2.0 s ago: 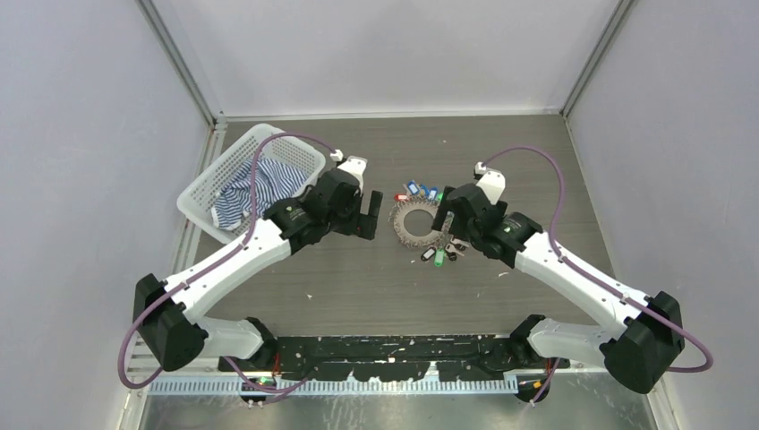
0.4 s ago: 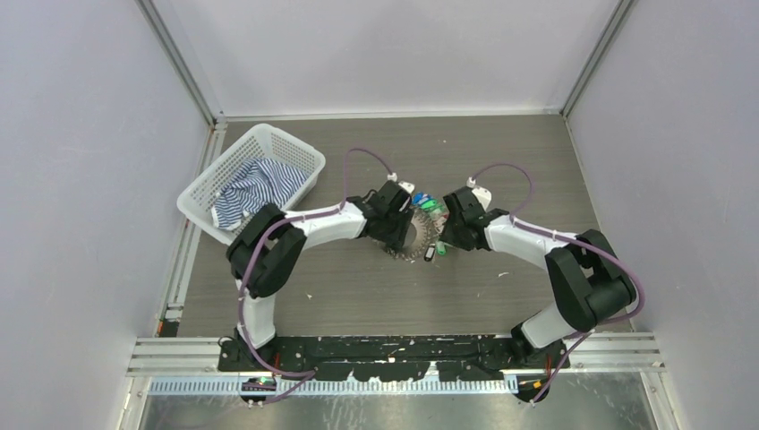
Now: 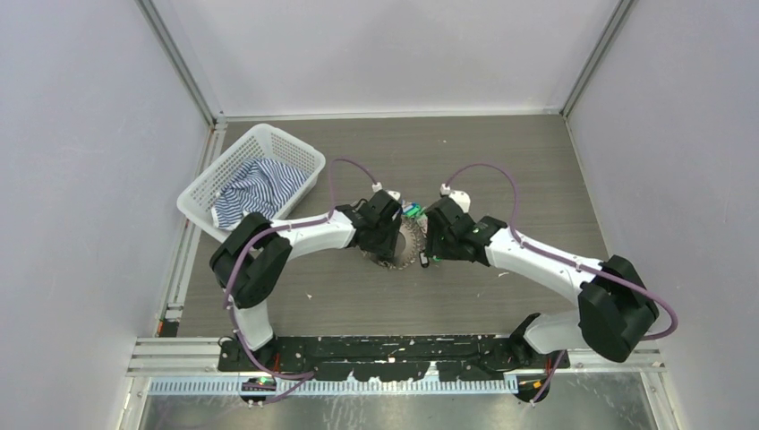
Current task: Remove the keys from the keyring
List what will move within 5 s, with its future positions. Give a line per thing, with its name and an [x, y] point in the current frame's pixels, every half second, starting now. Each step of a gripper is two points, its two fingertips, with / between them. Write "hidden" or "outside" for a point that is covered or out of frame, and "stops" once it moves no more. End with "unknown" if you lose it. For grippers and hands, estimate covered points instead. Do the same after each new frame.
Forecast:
robot's left gripper: [380, 250]/[392, 253] [379, 252]/[392, 255] [381, 252]/[394, 254] [409, 243]/[416, 247] [415, 243]/[422, 248] [422, 239]/[428, 244] [422, 248]/[427, 255] [421, 245]/[425, 251] [421, 247]/[425, 252] [421, 250]/[422, 251] [413, 253]/[413, 253]
robot's right gripper: [429, 250]/[446, 252] [423, 263]/[439, 265] [425, 259]/[430, 260] [431, 261]/[432, 261] [433, 261]/[435, 262] [454, 252]/[461, 255] [457, 257]/[465, 260] [458, 258]/[466, 261] [460, 260]/[467, 263] [447, 253]/[462, 258] [435, 251]/[446, 255]

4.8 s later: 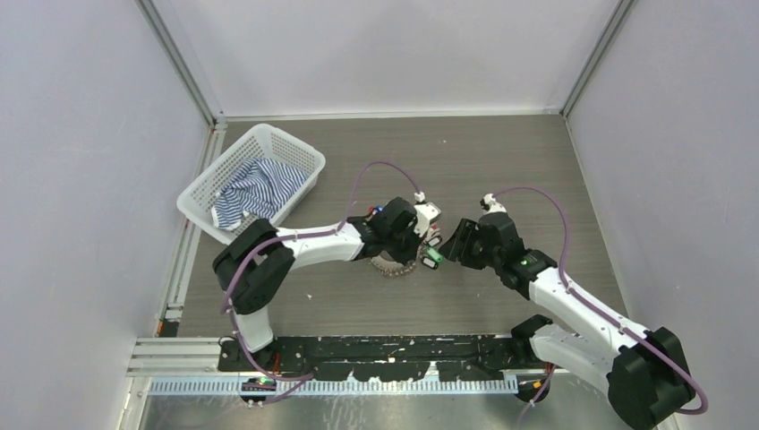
large metal keyring with tagged keys: [395, 249] [391, 252] [388, 255] [384, 259] [388, 264] [389, 266] [388, 267] [389, 280] stops
robot's left gripper: [415, 256]/[415, 256] [411, 246]/[411, 247] [403, 241]/[403, 242] [401, 246]/[401, 247] [400, 244]/[400, 244] [400, 244]/[400, 244] [399, 243]/[399, 243] [397, 256]/[398, 257] [392, 263]/[392, 264] [392, 262]/[392, 262] [398, 253]/[399, 254]
robot's right gripper: [440, 250]/[455, 255] [429, 254]/[438, 255] [418, 244]/[430, 243] [413, 248]/[422, 245] [407, 246]/[414, 244] [404, 250]/[414, 246] [403, 249]/[411, 245] [413, 255]/[423, 249] [407, 276]/[417, 268] [399, 279]/[411, 267] [401, 262]/[410, 256]

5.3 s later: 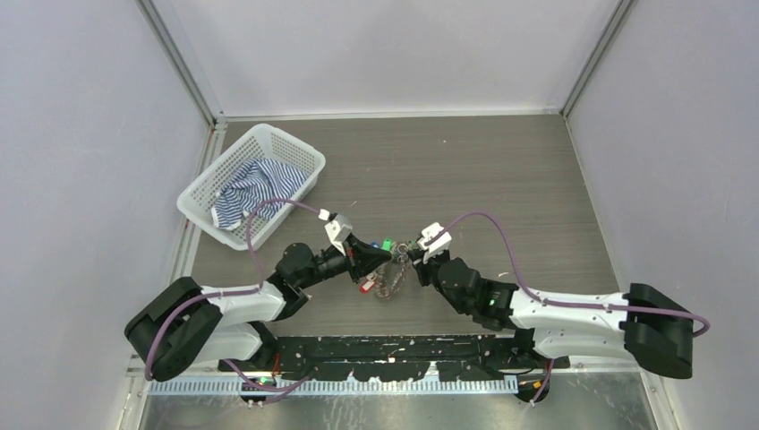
robot's left gripper: [391, 253]/[391, 253] [386, 248]/[389, 252] [402, 270]/[403, 271] [385, 246]/[390, 250] [394, 235]/[399, 240] [403, 240]/[407, 244] [405, 247]/[408, 249] [406, 248]/[408, 250] [406, 251]/[408, 253] stops

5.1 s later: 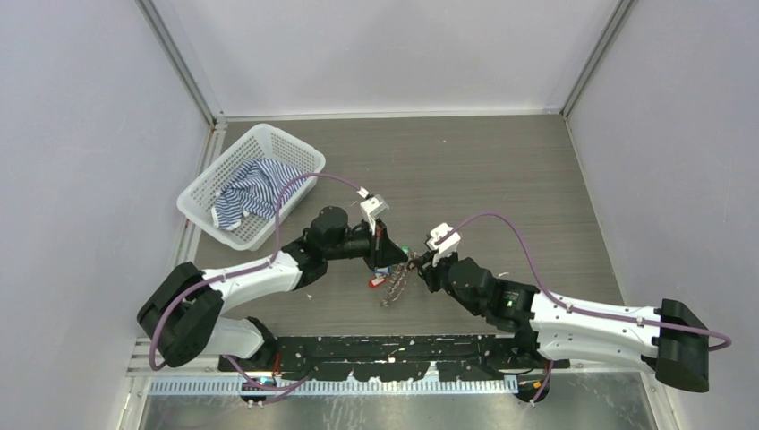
large metal keyring with tagged keys: [396, 279] [396, 279] [396, 280] [396, 280] [395, 267] [394, 261] [390, 272] stops
robot's left gripper: [407, 256]/[407, 257] [402, 256]/[402, 256] [398, 258]/[398, 259] [396, 261]/[396, 261] [391, 258]/[394, 265] [378, 229]/[387, 237] [399, 230]/[401, 232] [391, 266]/[393, 268] [378, 248]/[382, 251] [387, 249]/[392, 257] [396, 258]/[399, 267]
robot's right gripper: [416, 259]/[417, 258] [417, 260]/[418, 259] [414, 262]/[416, 261] [411, 256]/[412, 256] [412, 243]/[413, 242] [402, 254]/[403, 253] [403, 272]/[404, 270] [404, 265]/[405, 263] stops

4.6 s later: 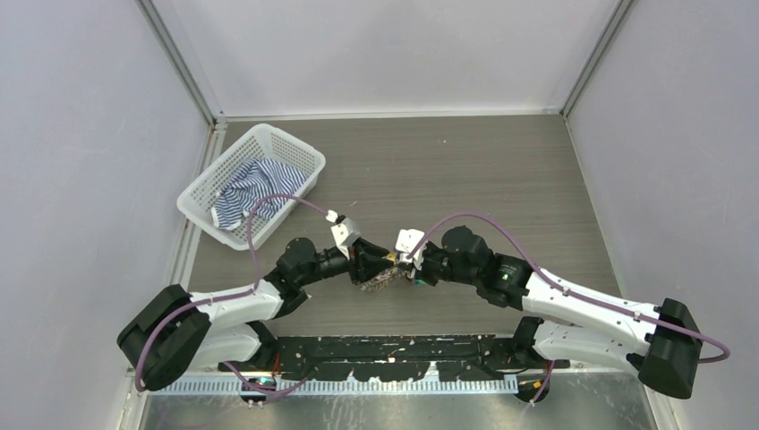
large metal keyring with tagged keys: [387, 276] [389, 276] [375, 250] [370, 244] [374, 255] [377, 264] [380, 271] [384, 279] [391, 285] [398, 290] [401, 293]
robot's left gripper: [389, 252]/[393, 261] [397, 257]/[400, 267] [368, 209]/[375, 216] [349, 198]/[356, 202] [375, 220]/[378, 229] [376, 226]/[377, 237] [379, 234]/[379, 246] [382, 241]/[382, 246] [388, 246]/[388, 246] [397, 267]/[397, 268] [394, 267]/[395, 268]
robot's right gripper: [399, 265]/[400, 263] [401, 263]/[401, 261] [390, 231]/[391, 229] [378, 223]/[378, 221] [385, 229]/[385, 227] [384, 237]/[384, 235] [383, 241]/[383, 239] [385, 244]/[385, 242] [392, 244]/[392, 242] [403, 267]/[403, 265] [403, 270]/[405, 266]

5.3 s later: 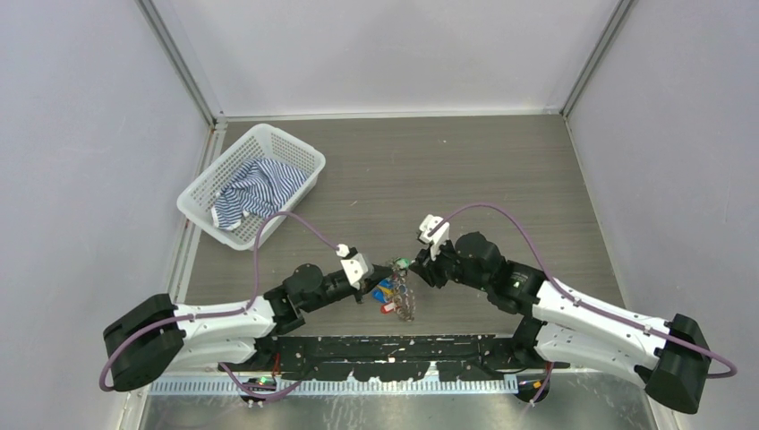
robot's right gripper: [410, 267]/[415, 260] [402, 277]/[407, 270] [405, 279]/[412, 271] [399, 288]/[414, 270] [402, 282]/[413, 270] [402, 275]/[407, 269] [407, 266]/[407, 265] [411, 267]/[411, 266] stops

